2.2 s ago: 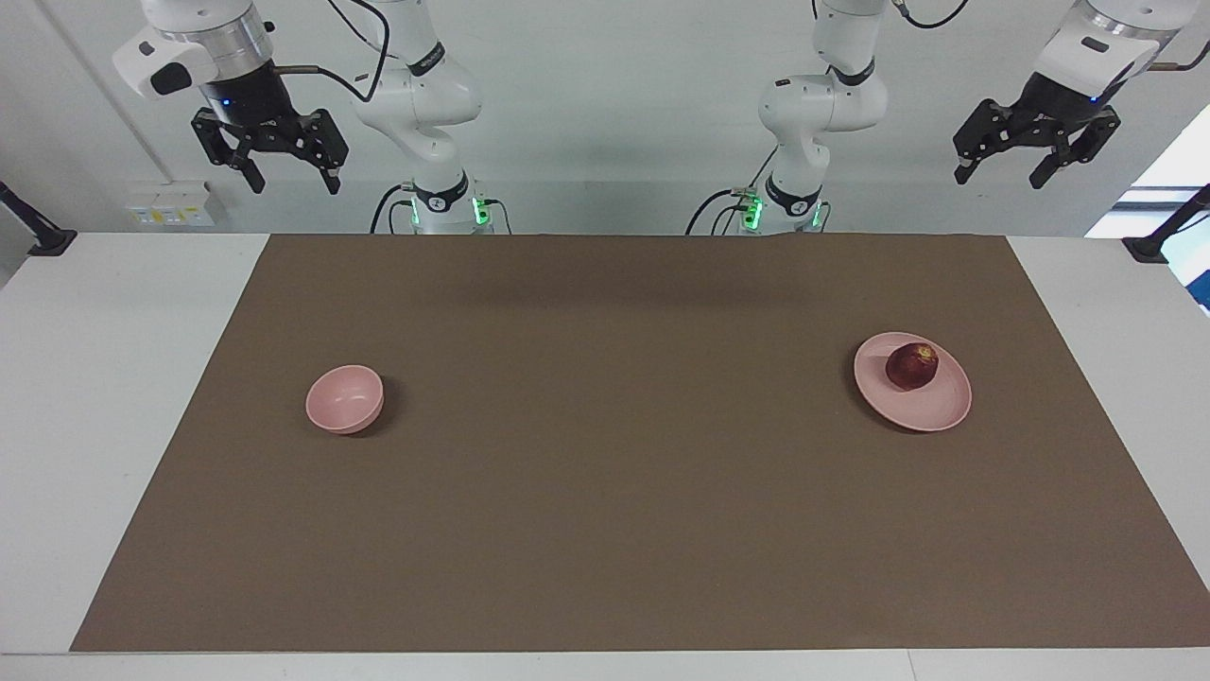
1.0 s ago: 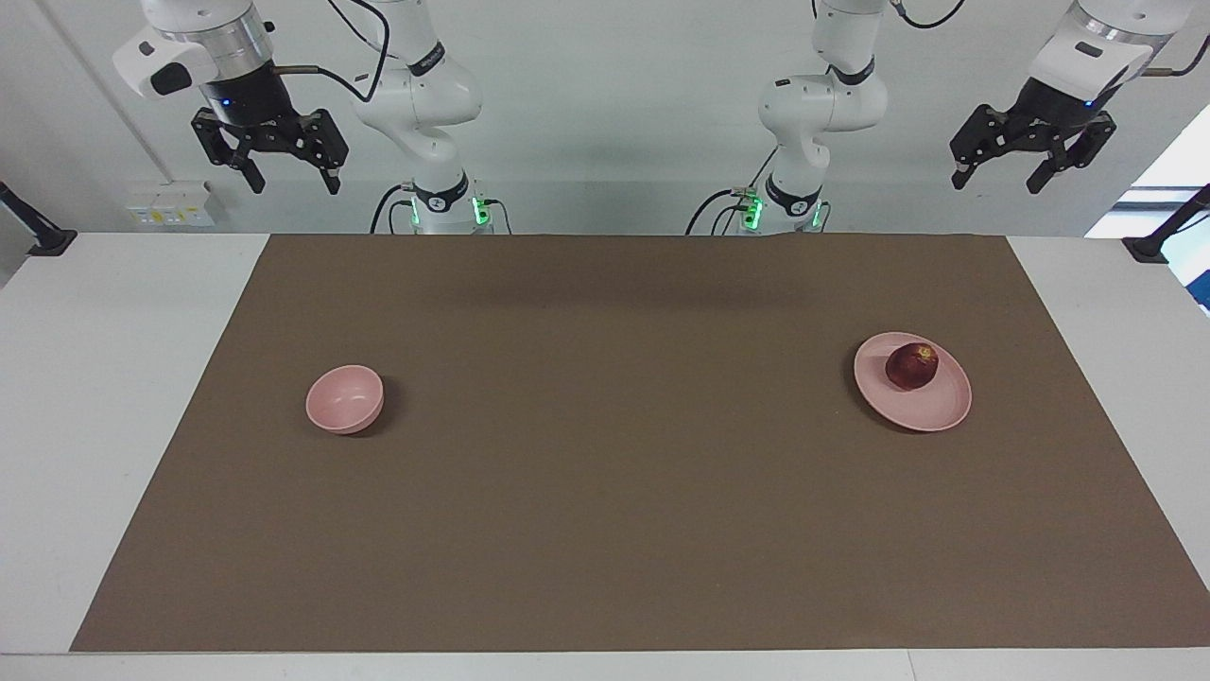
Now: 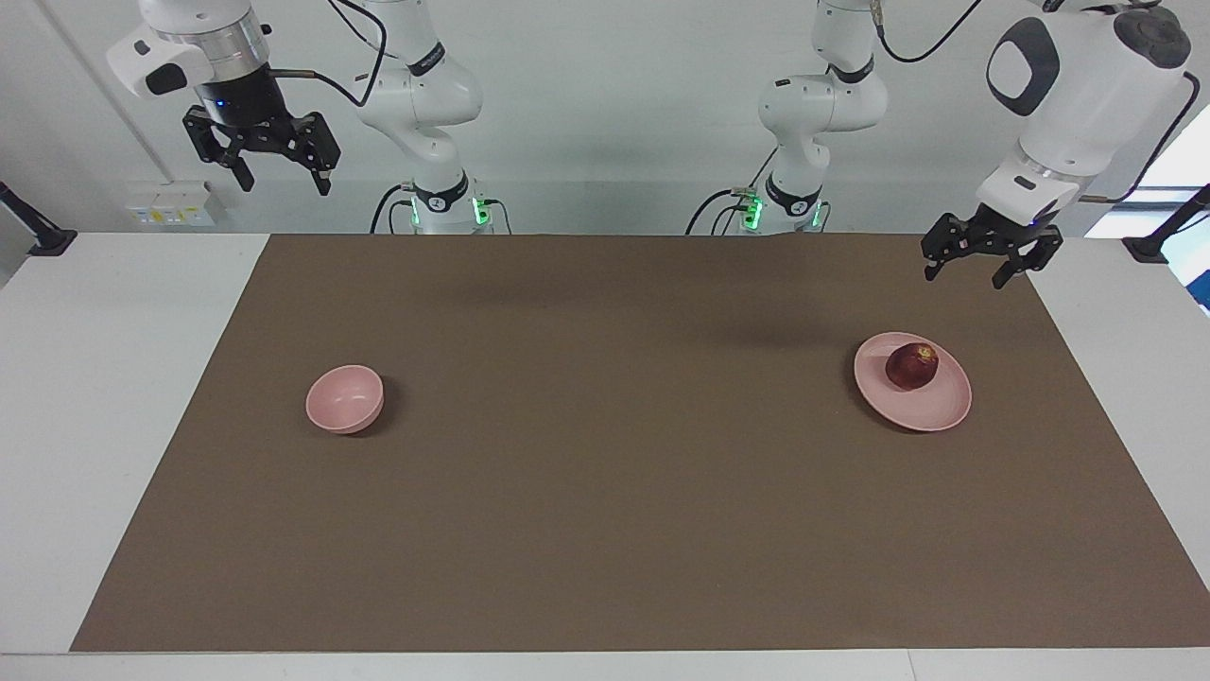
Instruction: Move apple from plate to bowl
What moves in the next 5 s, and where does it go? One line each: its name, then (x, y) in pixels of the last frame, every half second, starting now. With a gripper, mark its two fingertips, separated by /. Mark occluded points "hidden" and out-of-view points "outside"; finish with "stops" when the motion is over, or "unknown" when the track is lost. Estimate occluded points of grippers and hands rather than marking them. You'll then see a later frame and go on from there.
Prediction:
red apple: (911, 365) (911, 365) (911, 365) (911, 365) (914, 366) (918, 367) (822, 343) (703, 314) (610, 280) (564, 254) (549, 241)
robot's left gripper: (930, 282)/(992, 289) (921, 318)/(977, 327) (912, 352)/(965, 360) (897, 367)/(947, 374) (899, 371)/(938, 376) (906, 371)/(946, 376) (816, 358)/(852, 364) (694, 316)/(722, 328) (602, 273)/(626, 293) (556, 242)/(579, 268) (545, 229)/(569, 256)
robot's right gripper: (252, 186)/(323, 190) (267, 182)/(340, 184) (283, 197)/(352, 198) (299, 210)/(365, 208) (300, 210)/(366, 208) (300, 210)/(366, 208) (320, 209)/(381, 208) (353, 215)/(402, 217) (410, 241)/(445, 248) (440, 246)/(462, 263) (468, 242)/(490, 262)

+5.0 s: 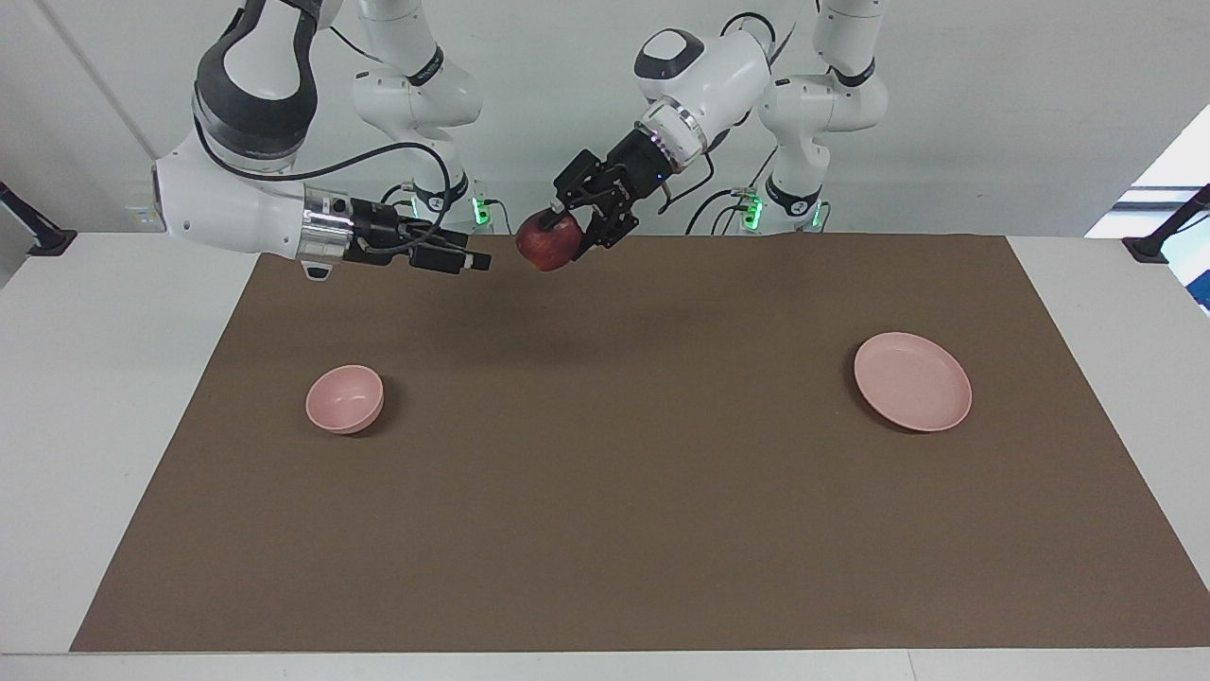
red apple: (548, 240) (548, 238) (547, 237) (546, 236) (546, 235) (548, 236) (543, 238) (525, 246) (490, 260) (419, 289) (359, 325)
robot's left gripper: (544, 228)/(568, 255) (544, 227)/(567, 255) (543, 224)/(567, 252) (541, 223)/(565, 251) (541, 223)/(565, 251) (543, 224)/(567, 252) (541, 222)/(565, 251) (542, 215)/(571, 251) (564, 238)/(591, 270) (586, 268)/(615, 293) (617, 295)/(647, 316)
robot's right gripper: (468, 242)/(490, 262) (491, 247)/(514, 269) (508, 245)/(534, 268) (514, 240)/(538, 262) (525, 237)/(551, 257) (531, 239)/(552, 256) (529, 238)/(549, 254) (513, 244)/(532, 260) (473, 263)/(499, 274) (392, 297)/(428, 300) (326, 332)/(372, 329)

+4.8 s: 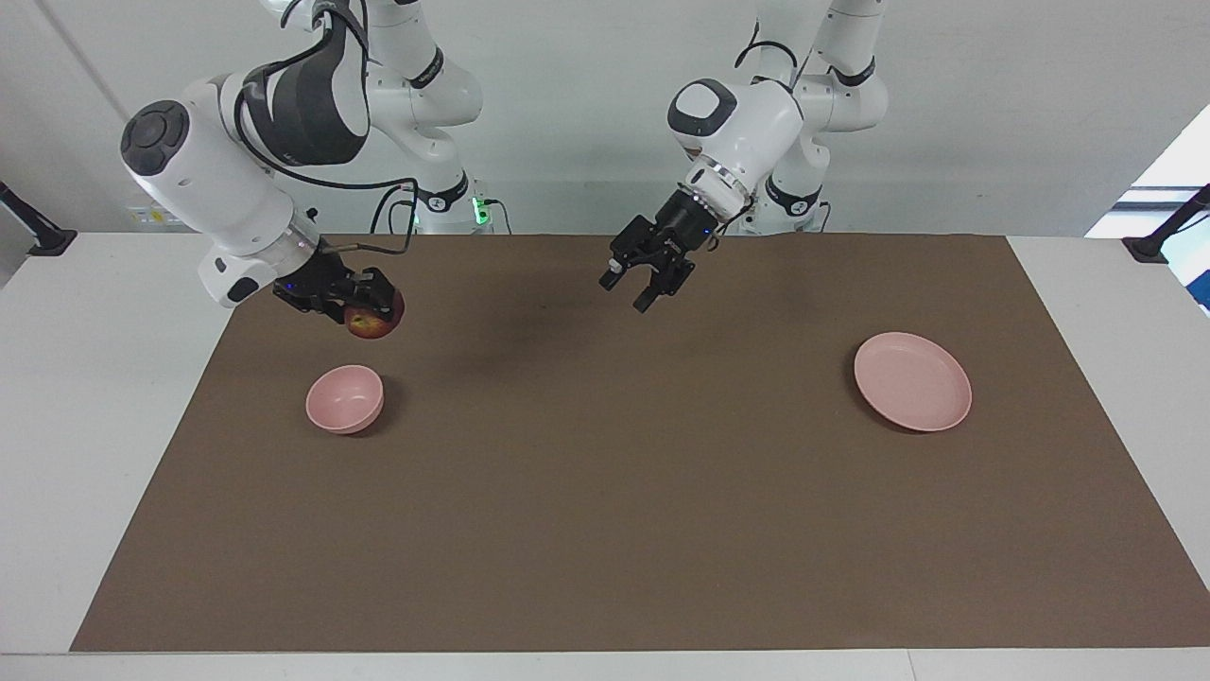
red apple: (372, 310) (335, 352) (333, 379) (333, 385) (335, 395) (336, 396) stops
robot's left gripper: (605, 288)/(635, 309) (645, 311)/(677, 331) (696, 333)/(733, 349) (768, 347)/(814, 357) (847, 318)/(904, 325) (911, 236)/(979, 240) (938, 207)/(1008, 210) (941, 186)/(1011, 189) stops
robot's right gripper: (346, 318)/(389, 316) (310, 360)/(358, 354) (307, 385)/(354, 379) (307, 390)/(351, 383) (310, 404)/(355, 396) (312, 404)/(356, 397) (315, 409)/(359, 402) stops

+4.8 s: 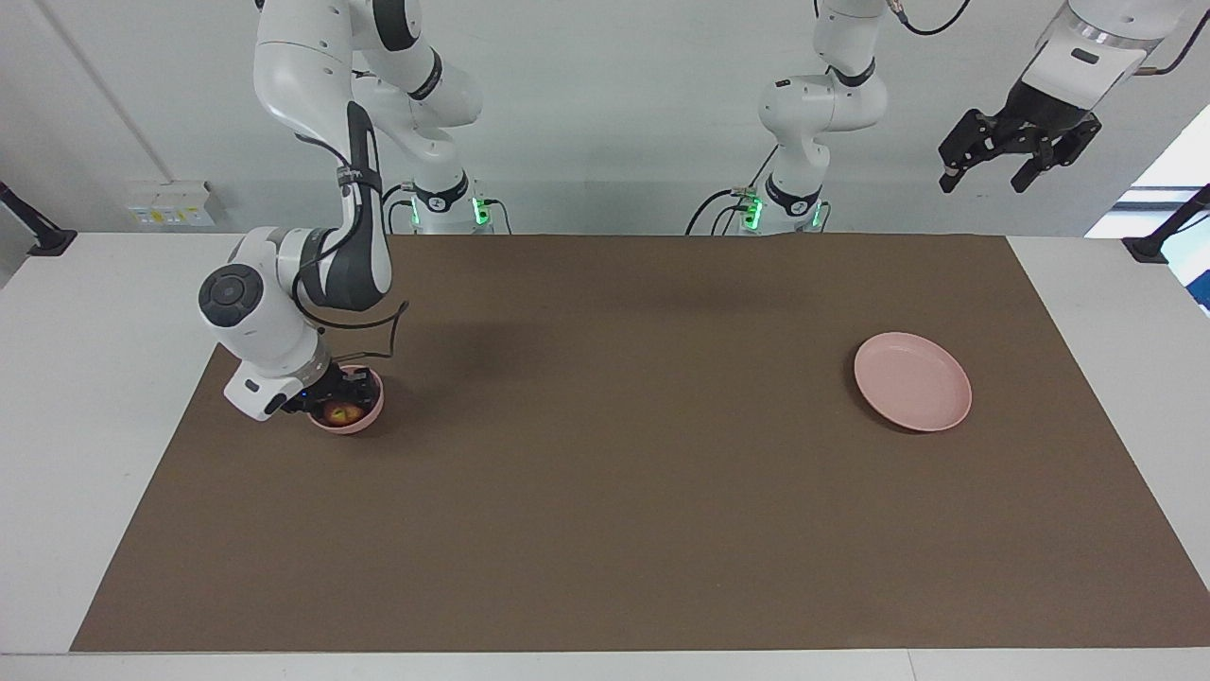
robot's right gripper: (321, 413)/(363, 406) (322, 414)/(364, 407) (322, 414)/(364, 407) (317, 413)/(368, 405) (312, 414)/(368, 405) (310, 399)/(369, 397) (318, 361)/(379, 363) (288, 275)/(354, 277) (270, 222)/(339, 225) (274, 212)/(344, 215) (273, 190)/(342, 193)

